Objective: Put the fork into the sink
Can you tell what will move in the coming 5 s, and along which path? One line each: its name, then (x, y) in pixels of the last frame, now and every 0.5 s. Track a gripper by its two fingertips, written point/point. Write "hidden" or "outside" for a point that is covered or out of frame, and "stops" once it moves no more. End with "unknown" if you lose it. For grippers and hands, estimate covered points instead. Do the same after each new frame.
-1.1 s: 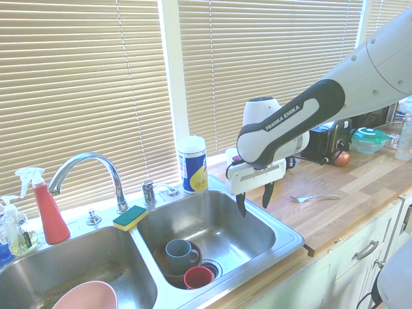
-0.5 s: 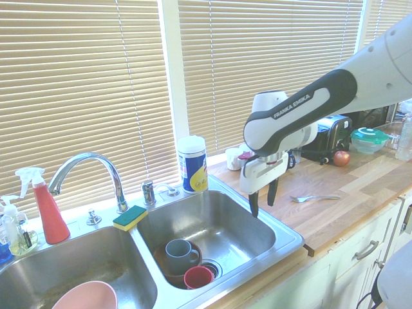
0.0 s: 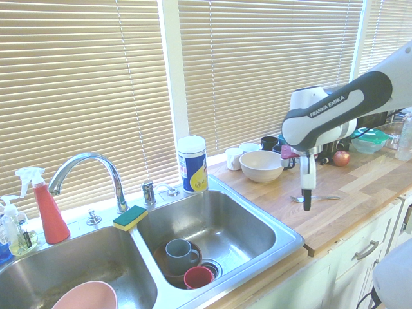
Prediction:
silver metal fork: (315, 198) (314, 197) (314, 196) (314, 196) (315, 197) (315, 197) (313, 195) (280, 194) (232, 223) (223, 237) (214, 251)
Franka robot gripper: (307, 211)/(306, 200) (310, 209)/(310, 198) (313, 207)/(314, 196) (312, 205)/(313, 195) (309, 202)/(310, 196) (309, 199)/(310, 195) (307, 195)/(308, 193) (275, 193)/(277, 192) (230, 221)/(232, 220) (222, 236)/(224, 235) (214, 251)/(216, 249)

